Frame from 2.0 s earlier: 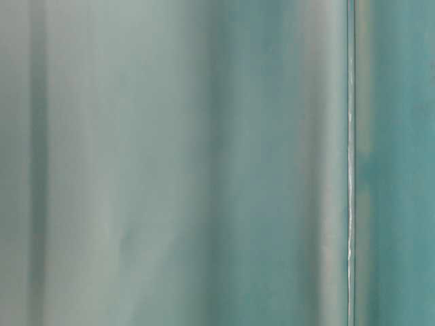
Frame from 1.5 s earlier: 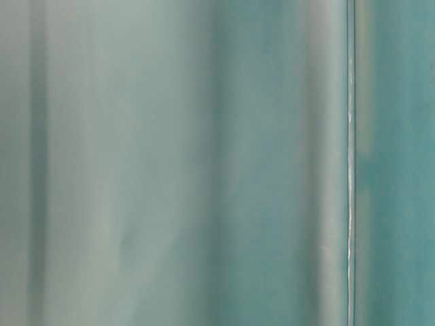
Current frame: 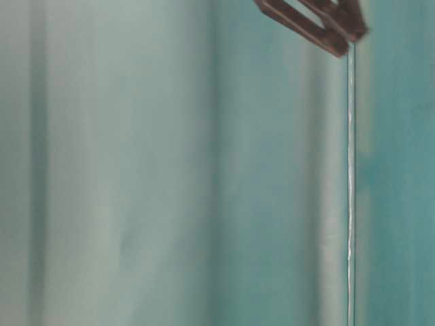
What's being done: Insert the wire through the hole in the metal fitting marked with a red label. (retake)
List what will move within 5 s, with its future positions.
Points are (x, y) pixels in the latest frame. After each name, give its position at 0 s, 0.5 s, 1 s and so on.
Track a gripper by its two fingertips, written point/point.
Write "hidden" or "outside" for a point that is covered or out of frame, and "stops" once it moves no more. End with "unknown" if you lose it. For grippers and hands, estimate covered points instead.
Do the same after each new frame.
thin white wire: hidden hidden hidden hidden hidden hidden hidden hidden hidden (333, 57) (321, 58)
right gripper: (343, 53)/(360, 37) (393, 61)/(414, 48) (430, 76)/(434, 62) outside outside outside outside outside outside (327, 64)/(334, 58) (315, 65)/(322, 60)
left gripper: outside (336, 323)/(353, 325) (348, 315)/(365, 325) (353, 312)/(369, 325) (353, 312)/(369, 325) (353, 312)/(369, 325) (353, 312)/(369, 325) (350, 312)/(366, 325) (330, 308)/(345, 323) (296, 300)/(309, 316) (319, 295)/(334, 314)

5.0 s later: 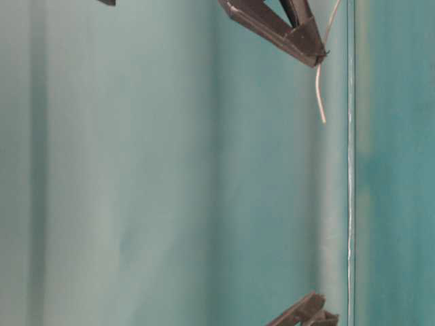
thin white wire: (321, 58) (376, 52) hidden hidden hidden hidden hidden hidden hidden hidden hidden
right gripper: (315, 65)/(322, 60) (370, 45)/(379, 39) outside outside outside outside outside outside outside outside outside
left gripper: (319, 295)/(334, 314) (378, 276)/(404, 302) (423, 272)/(434, 306) outside outside outside outside outside outside outside outside

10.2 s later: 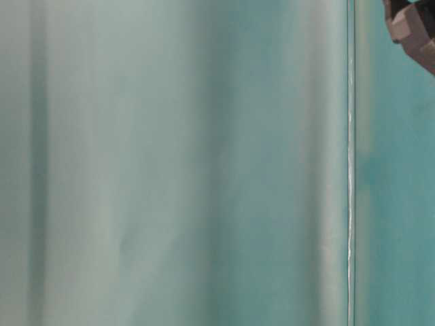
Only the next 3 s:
right gripper: outside outside outside outside (386, 96)/(430, 86) (374, 91)/(414, 81) (362, 85)/(398, 77)

